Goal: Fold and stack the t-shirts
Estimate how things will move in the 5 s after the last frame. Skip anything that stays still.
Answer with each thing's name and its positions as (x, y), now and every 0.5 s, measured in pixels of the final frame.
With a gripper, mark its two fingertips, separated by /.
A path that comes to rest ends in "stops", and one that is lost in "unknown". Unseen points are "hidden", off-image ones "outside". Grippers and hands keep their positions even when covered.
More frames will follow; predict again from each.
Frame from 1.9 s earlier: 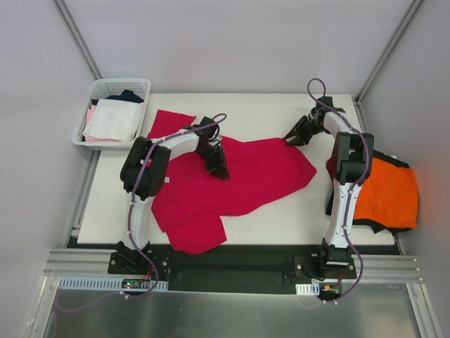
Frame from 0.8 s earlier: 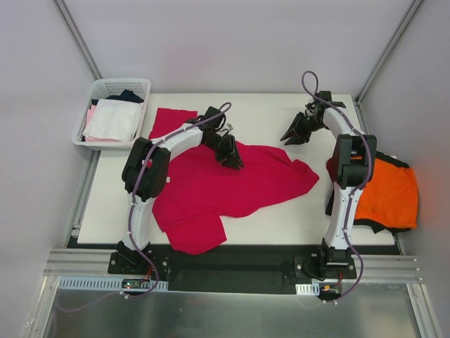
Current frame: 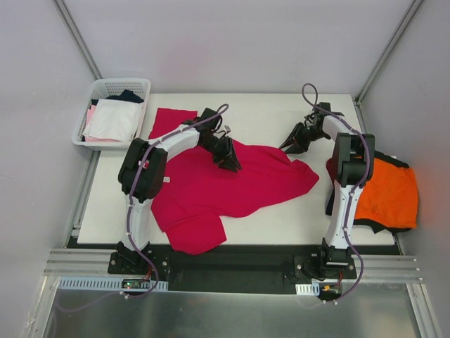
crimson t-shirt: (221, 181) (220, 181) (226, 177) (229, 175) (234, 174) (236, 174) stops
robot's left gripper: (239, 170)/(242, 168) (234, 175)/(238, 172) (226, 172)/(230, 170) (217, 174)/(221, 172) (213, 171)/(217, 169) (213, 171)/(216, 168) (213, 152)/(217, 150) (220, 141)/(220, 141) (204, 138)/(205, 137) (202, 133)/(203, 132) (228, 139)/(229, 138)
robot's right gripper: (280, 148)/(284, 152) (270, 149)/(270, 149) (287, 129)/(287, 129) (296, 127)/(296, 127) (315, 131)/(315, 131) (327, 133)/(327, 133) (321, 130)/(327, 136) (297, 132)/(297, 132) (278, 145)/(278, 145) (262, 157)/(263, 158) (265, 164)/(265, 165)

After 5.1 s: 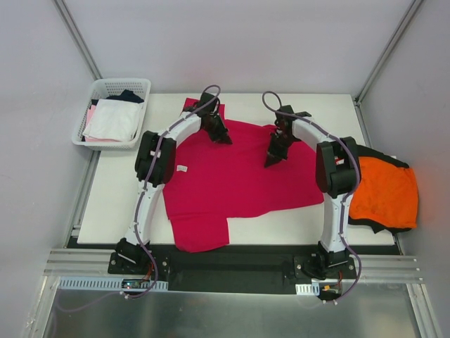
crimson t-shirt: (240, 173) (234, 173) (234, 173) (233, 173) (233, 173) (233, 173) (233, 173) (233, 173) (233, 173) (234, 171) (236, 156)
robot's left gripper: (230, 141)/(231, 141) (215, 146)/(216, 145) (224, 140)/(225, 139) (235, 159)/(237, 158) (233, 168)/(235, 167) (232, 173)/(234, 172) (216, 164)/(218, 163) (202, 181)/(205, 180) (195, 180)/(198, 179) (199, 175)/(201, 174) (197, 153)/(199, 151)
robot's right gripper: (265, 166)/(266, 166) (268, 163)/(269, 163) (279, 127)/(283, 130) (298, 121)/(302, 125) (306, 126)/(309, 131) (302, 136)/(305, 140) (307, 130)/(308, 130) (282, 161)/(282, 161) (271, 166)/(271, 166) (264, 162)/(264, 162) (266, 148)/(266, 148)

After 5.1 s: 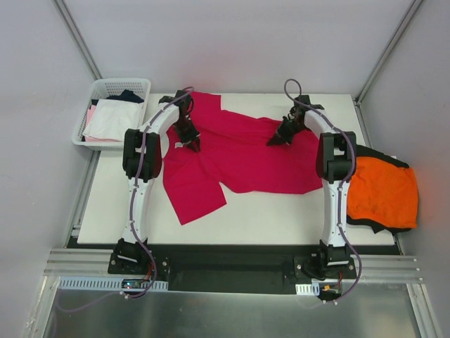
crimson t-shirt: (236, 154) (236, 149) (235, 147) (235, 147) (235, 147) (235, 147) (235, 148) (233, 153) (230, 158) stops
robot's left gripper: (196, 151)/(198, 150) (196, 149)/(198, 148) (193, 145)/(206, 138) (205, 159)/(222, 153) (193, 187)/(209, 183) (194, 195)/(194, 195) (198, 184)/(199, 184) (193, 199)/(193, 199) (188, 206)/(189, 206) (190, 185)/(191, 185) (193, 178)/(194, 178)
robot's right gripper: (268, 145)/(268, 145) (272, 134)/(273, 136) (271, 124)/(276, 133) (281, 158)/(291, 164) (299, 169)/(308, 176) (294, 170)/(303, 177) (289, 169)/(298, 175) (289, 169)/(298, 175) (299, 172)/(311, 180) (318, 173)/(331, 182) (314, 175)/(324, 183)

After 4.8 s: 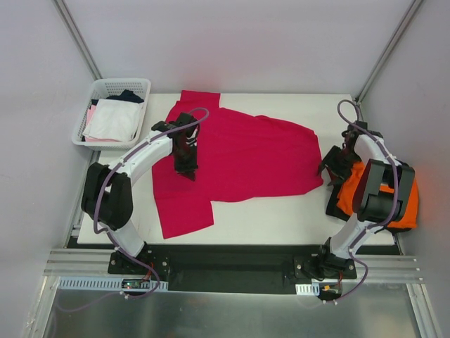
robot's right gripper: (318, 175)/(329, 184) (308, 176)/(317, 184) (296, 188)/(306, 196) (298, 190)/(305, 196) (302, 187)/(302, 187) (300, 164)/(300, 164) (293, 156)/(294, 157) (298, 144)/(302, 148) (305, 162)/(309, 164) (309, 161)/(313, 164) (307, 156)/(311, 159)

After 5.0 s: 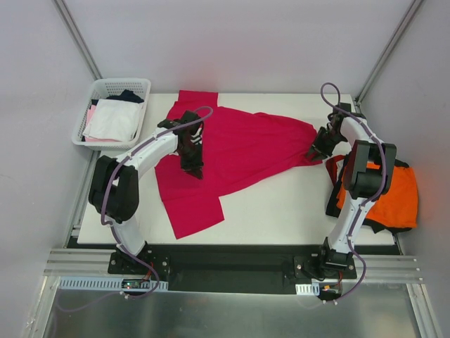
crimson t-shirt: (226, 152) (226, 152) (226, 152) (226, 152) (226, 152) (226, 152) (226, 152) (226, 153) (228, 157) (230, 161) (232, 163)
robot's right gripper: (307, 156)/(311, 160) (305, 156)/(311, 161) (307, 166)/(313, 170) (309, 161)/(315, 165) (311, 158)/(315, 162) (309, 161)/(313, 165) (309, 162)/(309, 163) (310, 164)/(310, 164) (314, 184)/(314, 184) (322, 196)/(322, 196) (319, 201)/(326, 205)

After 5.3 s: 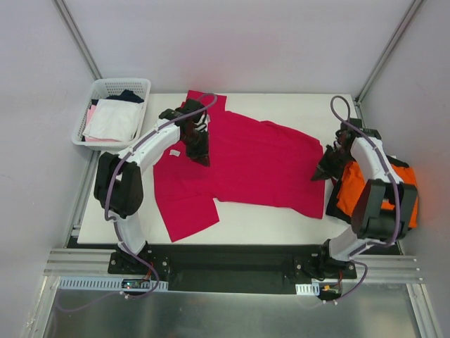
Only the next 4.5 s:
robot's left gripper: (208, 165)/(210, 165) (203, 167)/(205, 166) (206, 161)/(208, 160) (203, 142)/(204, 141) (200, 140)/(202, 139) (202, 139)/(203, 138) (207, 139)/(210, 138) (184, 198)/(190, 196) (169, 220)/(182, 217) (169, 236)/(185, 231)
robot's right gripper: (312, 180)/(312, 180) (293, 167)/(293, 167) (289, 154)/(289, 154) (290, 138)/(290, 138) (300, 133)/(300, 133) (296, 125)/(299, 132) (294, 140)/(295, 142) (284, 181)/(287, 183) (276, 186)/(279, 187) (275, 185)/(279, 187)

